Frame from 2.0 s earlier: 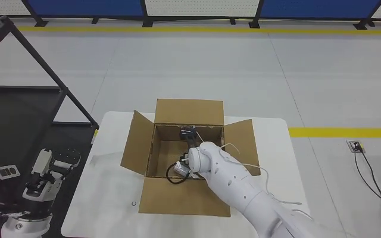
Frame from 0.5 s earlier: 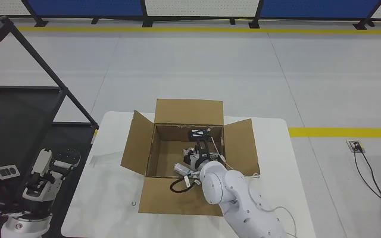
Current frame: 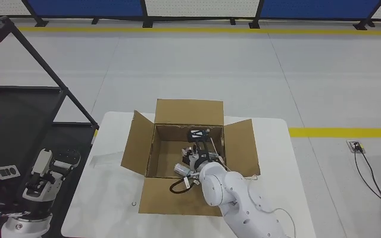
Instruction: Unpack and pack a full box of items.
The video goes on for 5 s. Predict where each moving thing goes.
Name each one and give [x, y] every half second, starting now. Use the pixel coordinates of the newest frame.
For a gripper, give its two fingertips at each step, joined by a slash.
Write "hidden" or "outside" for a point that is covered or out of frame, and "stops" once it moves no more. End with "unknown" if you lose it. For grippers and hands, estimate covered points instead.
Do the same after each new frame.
metal cylinder: [187, 152] [247, 137] [280, 151] [280, 161] [277, 165] [277, 165] [277, 165] hidden [277, 165] stops
robot's left gripper: [72, 151]/[44, 152] [72, 151]/[44, 152] [72, 151]/[44, 152] [72, 151]/[44, 152] [72, 151]/[44, 152] [72, 151]/[44, 152] [72, 151]/[44, 152] [63, 152]/[32, 153] [49, 157]/[12, 160] [48, 158]/[9, 162] [47, 158]/[8, 162]
robot's right gripper: [184, 150]/[191, 149] [247, 133]/[254, 136] [280, 146]/[287, 151] [280, 157]/[286, 162] [277, 160]/[283, 164] [270, 157]/[288, 169] [281, 120]/[308, 142] [204, 138]/[240, 134] [176, 158]/[207, 146] [172, 162]/[202, 151] [173, 171]/[199, 153]

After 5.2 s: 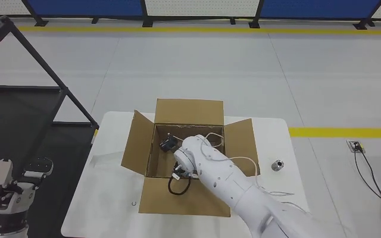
white glue bottle: [186, 171] hidden hidden [181, 167] [179, 162] [174, 157] [171, 153] [180, 147] [198, 140] [217, 137] [235, 151]
robot's left gripper: [43, 159]/[3, 163] [42, 159]/[2, 162] [44, 158]/[5, 161] [44, 158]/[6, 160] [49, 155]/[13, 156] [53, 152]/[18, 153] [53, 152]/[18, 153] [56, 152]/[23, 152] [55, 155]/[22, 156] [70, 153]/[43, 152] [84, 151]/[63, 151]
robot's right gripper: [172, 175]/[197, 153] [171, 183]/[195, 161] [178, 181]/[190, 170] [179, 173]/[186, 167] [176, 165]/[182, 159] [171, 161]/[178, 155] [167, 156]/[174, 150] [166, 155]/[173, 149] [165, 148]/[173, 142] [223, 136]/[232, 135] [272, 153]/[280, 155]

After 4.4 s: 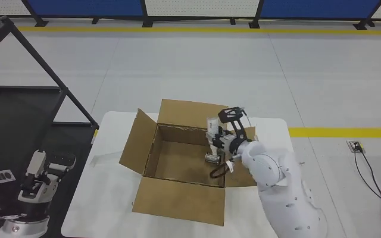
white glue bottle: [213, 134] [231, 148] [249, 162] [263, 173] [261, 174] [260, 174] [260, 174] [259, 174] [259, 174] [258, 175] [256, 175]
robot's left gripper: [67, 153]/[38, 153] [83, 151]/[60, 151] [86, 152]/[67, 152] [88, 153]/[70, 153] [87, 152]/[70, 152] [88, 151]/[71, 151] [86, 152]/[67, 153] [79, 155]/[56, 156] [79, 155]/[56, 157] [57, 157]/[23, 160] [55, 156]/[21, 159]
robot's right gripper: [207, 134]/[216, 132] [267, 150]/[276, 152] [264, 165]/[271, 167] [257, 173]/[265, 175] [255, 173]/[268, 177] [256, 171]/[271, 176] [264, 151]/[293, 162] [264, 141]/[291, 154] [244, 131]/[278, 119] [204, 143]/[221, 109] [199, 161]/[208, 130]

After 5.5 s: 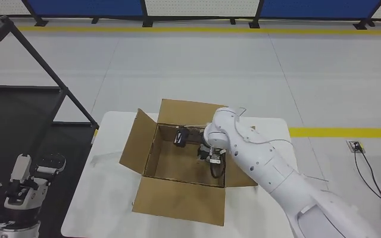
metal cylinder: [213, 158] hidden hidden hidden hidden hidden [207, 161] [199, 155] [190, 150] stops
robot's right gripper: [198, 164]/[206, 132] [202, 174]/[206, 143] [204, 176]/[211, 146] [206, 169]/[211, 155] [206, 173]/[214, 150] [209, 174]/[214, 157] [207, 171]/[210, 159] [196, 162]/[197, 154] [187, 154]/[188, 146] [182, 151]/[183, 142] [186, 153]/[187, 144]

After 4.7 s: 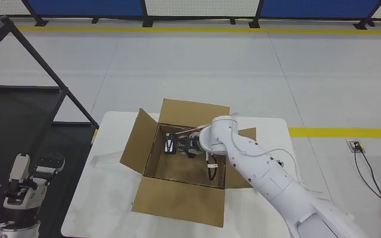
metal cylinder: [186, 149] [188, 151] [211, 157] [247, 167] [276, 177] [275, 186] [274, 188] [273, 186] [271, 184] [267, 183] [262, 182]
robot's right gripper: [182, 152]/[183, 143] [186, 153]/[187, 144] [185, 146]/[188, 135] [237, 160]/[243, 150] [272, 181]/[278, 175] [270, 188]/[275, 187] [269, 187]/[274, 186] [268, 185]/[274, 184] [267, 184]/[277, 183] [267, 183]/[279, 183] [264, 175]/[275, 171]

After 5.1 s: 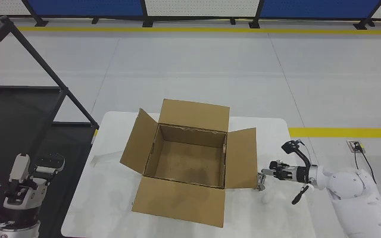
cardboard box: [188, 160] [188, 160] [188, 160] [182, 161] [182, 161] [182, 161] [181, 160] [179, 159] [179, 158] stops
metal cylinder: [261, 181] [265, 183] [272, 186] [274, 186] [267, 184] [261, 182] [263, 183] [267, 185] [266, 184] [264, 184] [262, 183]
robot's right gripper: [262, 172]/[271, 167] [242, 166]/[249, 156] [233, 162]/[240, 152] [225, 167]/[233, 152] [224, 162]/[232, 147] [226, 158]/[229, 151] [225, 152]/[225, 152] [224, 148]/[226, 146] [217, 160]/[228, 134] [203, 188]/[224, 149] [200, 178]/[226, 148]

